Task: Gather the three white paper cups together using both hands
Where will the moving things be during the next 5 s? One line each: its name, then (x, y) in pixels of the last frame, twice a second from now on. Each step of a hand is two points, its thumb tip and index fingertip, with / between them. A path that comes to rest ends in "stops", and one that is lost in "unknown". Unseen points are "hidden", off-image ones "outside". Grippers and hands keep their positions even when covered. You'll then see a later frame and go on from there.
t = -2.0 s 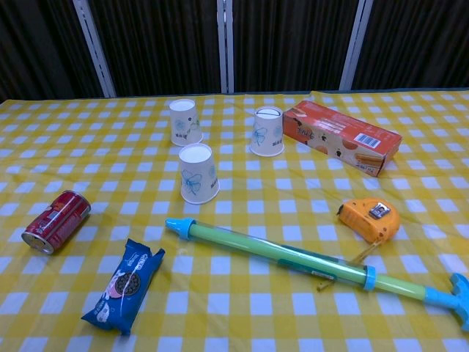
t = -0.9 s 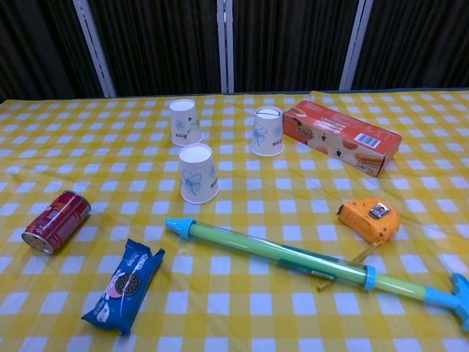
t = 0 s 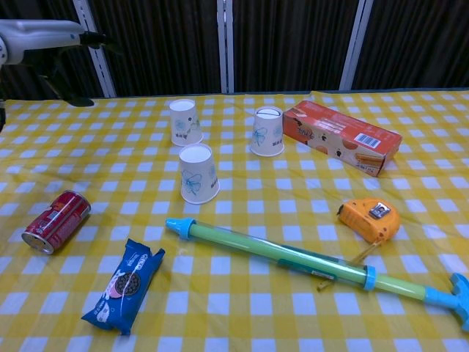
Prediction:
white paper cup with green flower: (185, 123) (185, 123) (185, 123) (184, 123) (180, 123) (164, 121) (144, 138) (149, 164) (153, 170) (157, 174) (158, 175)
left robot hand: (92, 103)/(122, 53) (162, 111)/(184, 76) (183, 122)/(202, 91) (182, 127)/(198, 103) (176, 120)/(191, 107) (158, 117)/(176, 105) (135, 133)/(158, 120) (139, 161)/(163, 147) (143, 168)/(168, 153) (145, 173)/(179, 136) (135, 166)/(172, 109)

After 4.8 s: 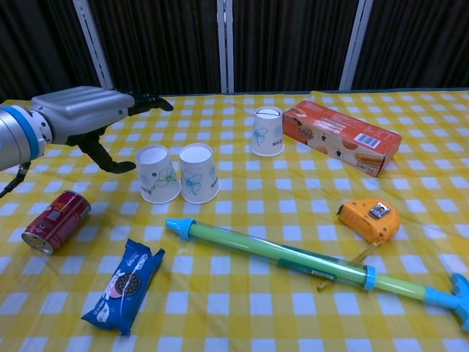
white paper cup with blue flower and black line: (267, 132) (267, 132) (267, 132) (267, 132) (267, 132) (267, 132) (267, 132) (267, 130) (258, 118) (234, 95) (193, 101)
right robot hand: outside outside outside (352, 110)/(326, 55) (303, 123)/(284, 88) (286, 125)/(272, 98) (270, 122)/(257, 103) (269, 121)/(257, 105) (261, 109)/(247, 92) (241, 84)/(221, 62) (199, 89)/(176, 65)

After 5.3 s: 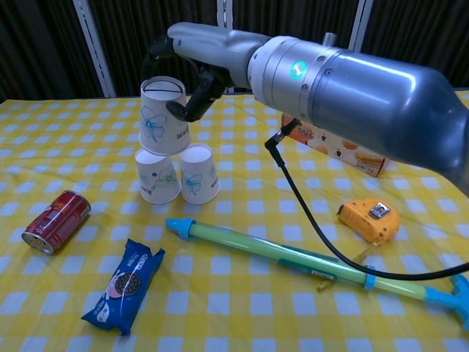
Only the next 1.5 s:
white paper cup with blue flower and black line: (164, 117) (168, 125) (174, 132) (179, 136)
right robot hand: (168, 106)/(144, 81) (169, 116)/(149, 93) (174, 125)/(154, 85) (179, 129)/(155, 66)

